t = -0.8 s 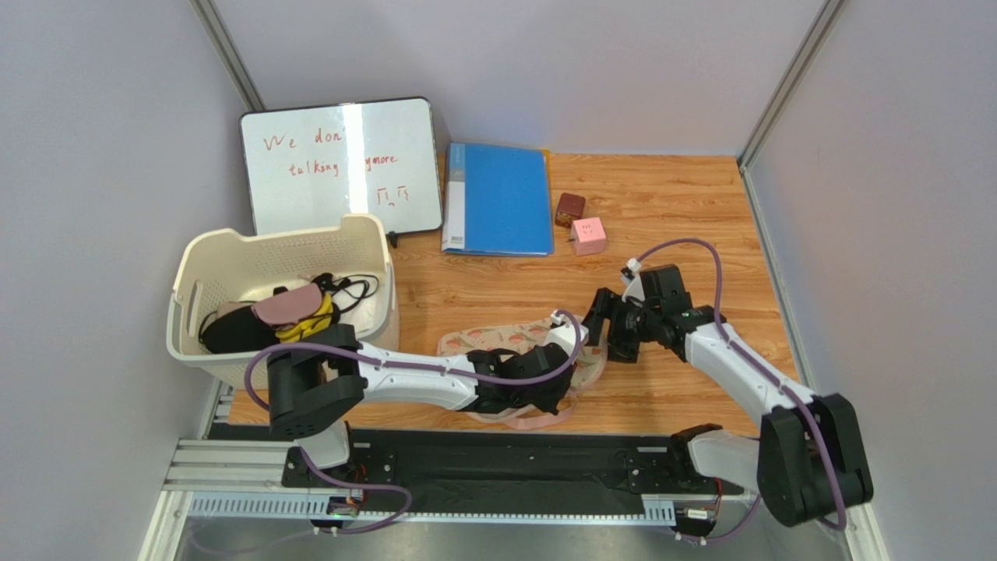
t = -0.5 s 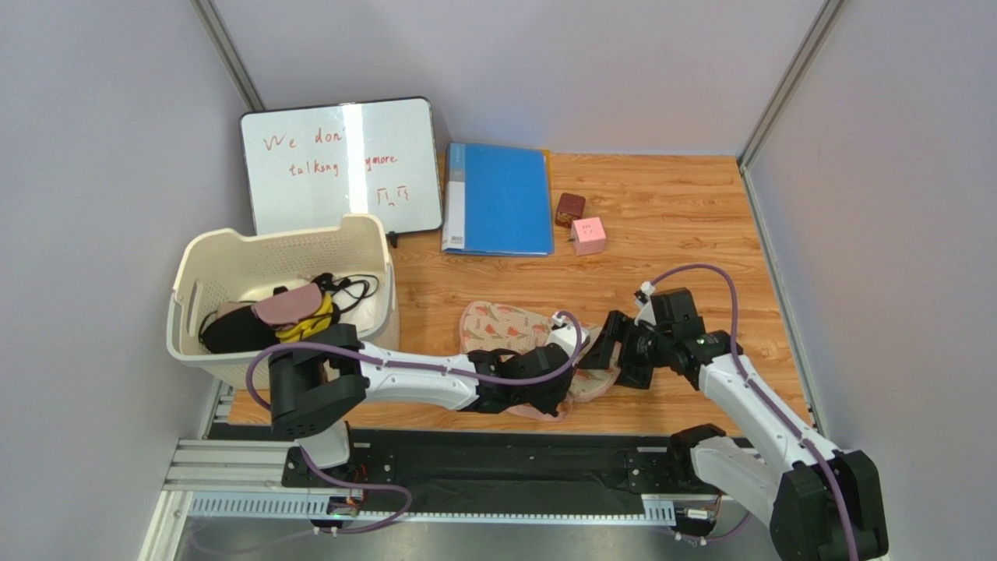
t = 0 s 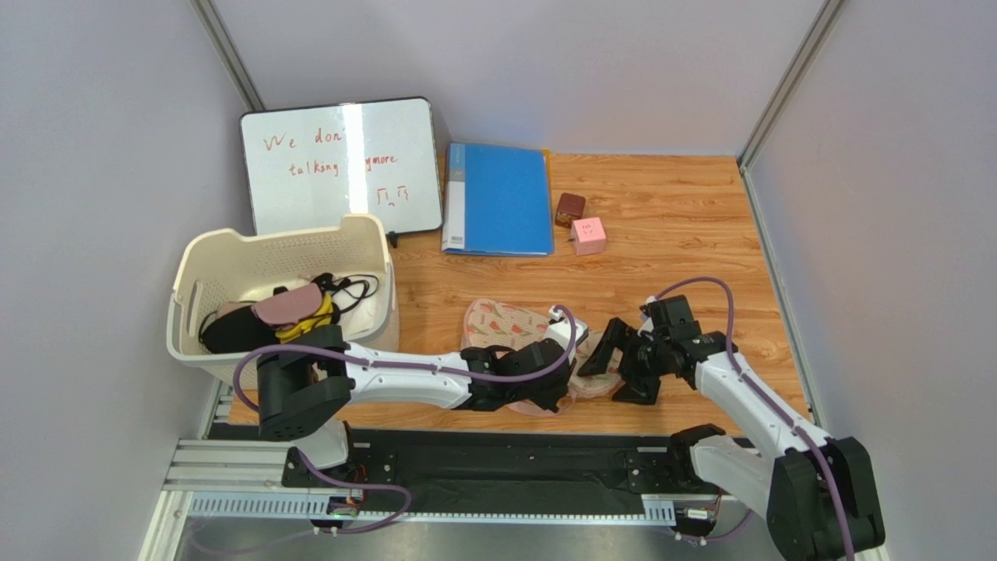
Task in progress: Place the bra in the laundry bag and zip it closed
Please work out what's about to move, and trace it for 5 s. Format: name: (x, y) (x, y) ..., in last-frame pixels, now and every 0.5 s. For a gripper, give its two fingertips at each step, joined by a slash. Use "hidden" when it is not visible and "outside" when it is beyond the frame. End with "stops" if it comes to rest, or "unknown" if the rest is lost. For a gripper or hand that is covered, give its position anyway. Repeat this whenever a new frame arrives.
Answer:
patterned mesh laundry bag: (533, 352) (537, 344) (544, 344) (542, 347) (535, 343) (546, 338) (569, 341) (564, 344) (557, 347) (551, 342) (557, 334)
robot's left gripper: (566, 390)/(566, 390) (574, 383)/(574, 383) (582, 387)/(582, 387) (543, 396)/(543, 396) (497, 398)/(497, 398) (530, 398)/(530, 398) (543, 386)/(543, 386) (531, 382)/(531, 382) (537, 394)/(537, 394) (540, 398)/(540, 398) (515, 399)/(515, 399)
robot's right gripper: (580, 373)/(613, 396) (586, 369)/(608, 395) (586, 369)/(593, 378) (589, 373)/(589, 373) (588, 360)/(588, 360) (574, 335)/(605, 352) (605, 345)/(646, 363) (561, 360)/(590, 380) (550, 364)/(565, 383) (555, 373)/(558, 376) (571, 366)/(571, 366)

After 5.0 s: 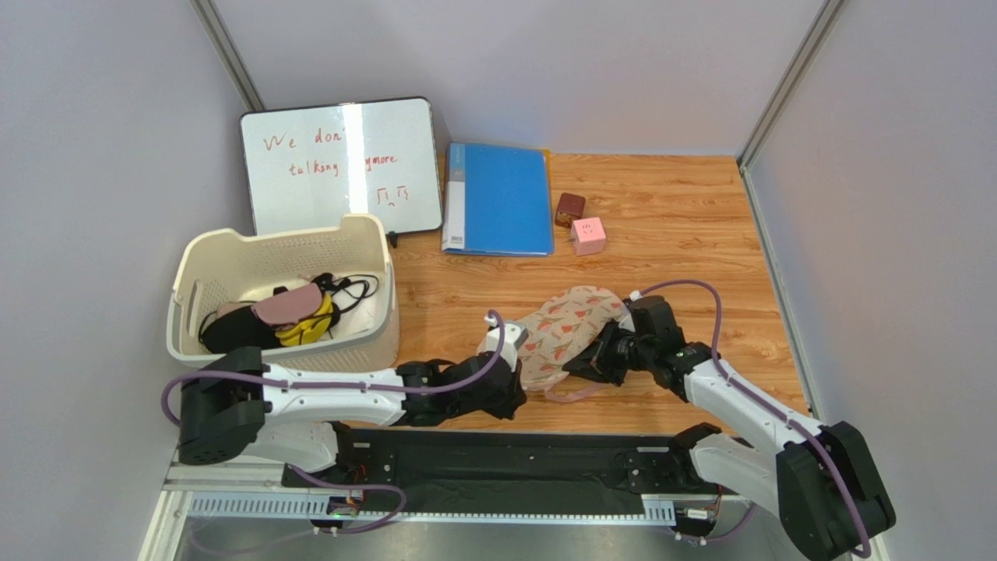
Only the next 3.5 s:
patterned mesh laundry bag: (559, 335) (539, 327) (528, 318) (527, 316) stops
robot's left gripper: (525, 398)/(525, 398) (505, 400)/(505, 400) (552, 392)/(552, 392) (557, 389)/(557, 389) (551, 391)/(551, 391) (496, 393)/(496, 393) (479, 376)/(486, 377) (477, 370)/(495, 377)
robot's right gripper: (567, 368)/(567, 368) (553, 351)/(553, 351) (561, 337)/(593, 347) (567, 371)/(588, 382) (570, 366)/(570, 367) (564, 363)/(564, 363) (558, 350)/(572, 357) (566, 347)/(602, 350)

